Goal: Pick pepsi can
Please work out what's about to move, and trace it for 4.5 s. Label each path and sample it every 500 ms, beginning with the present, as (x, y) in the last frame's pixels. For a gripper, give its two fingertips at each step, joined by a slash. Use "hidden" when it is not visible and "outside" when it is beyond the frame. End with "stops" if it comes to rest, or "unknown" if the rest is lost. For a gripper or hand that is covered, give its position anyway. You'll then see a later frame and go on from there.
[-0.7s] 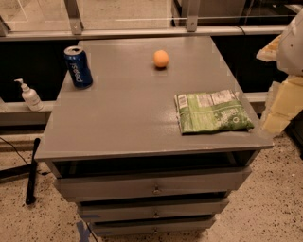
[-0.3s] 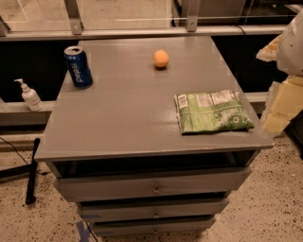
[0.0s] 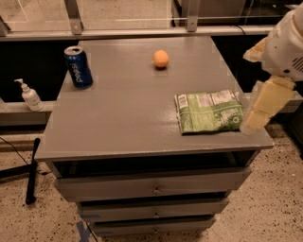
blue pepsi can: (79, 67) (79, 67) (79, 67) (79, 67) (79, 67) (78, 67) (78, 66) (78, 63) (80, 52) (81, 45)
robot gripper: (245, 130)/(245, 56) (187, 115)/(193, 51) (162, 110)/(172, 49) (142, 107)/(157, 50) (107, 99)/(127, 50) (82, 90)/(103, 50) (69, 79)/(86, 49) (61, 67)/(76, 46) (63, 55)/(78, 35) (64, 46)/(80, 28)

